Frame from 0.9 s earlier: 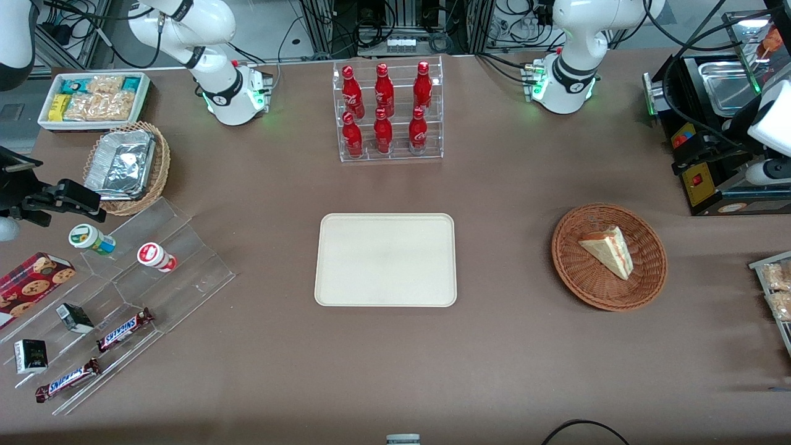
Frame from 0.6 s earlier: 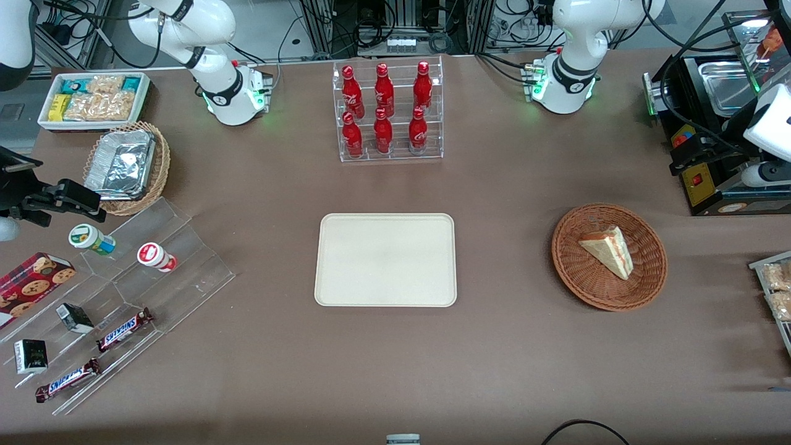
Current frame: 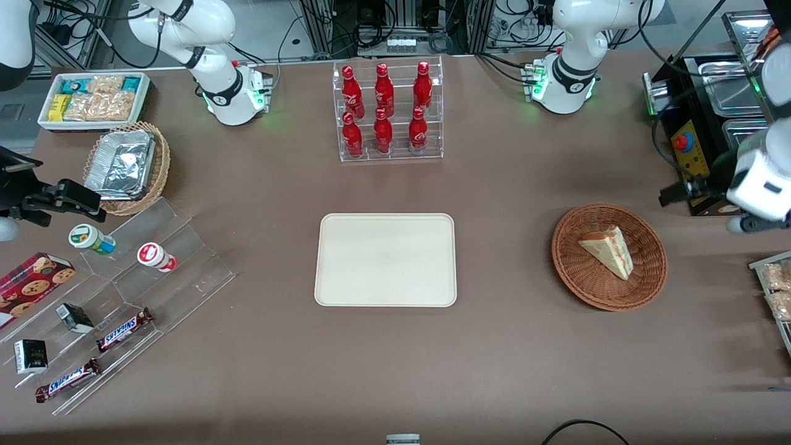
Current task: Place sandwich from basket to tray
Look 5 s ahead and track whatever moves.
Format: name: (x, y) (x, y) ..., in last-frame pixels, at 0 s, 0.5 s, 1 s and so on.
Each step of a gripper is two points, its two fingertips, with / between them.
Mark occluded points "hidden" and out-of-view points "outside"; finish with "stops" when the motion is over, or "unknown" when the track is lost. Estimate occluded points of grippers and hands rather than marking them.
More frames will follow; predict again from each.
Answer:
triangular sandwich: (608, 251) (608, 251) (608, 251) (603, 249) (599, 247) (558, 251) (486, 260) (440, 260) (428, 257) stops
gripper: (663, 200)/(708, 191) (641, 240)/(672, 221) (618, 253)/(641, 231) (598, 261)/(619, 240) (598, 251)/(607, 244) (562, 241)/(570, 238) (472, 252)/(479, 252) (443, 253)/(450, 253) (424, 248)/(432, 249) (418, 252)/(440, 254) (452, 252)/(489, 247)

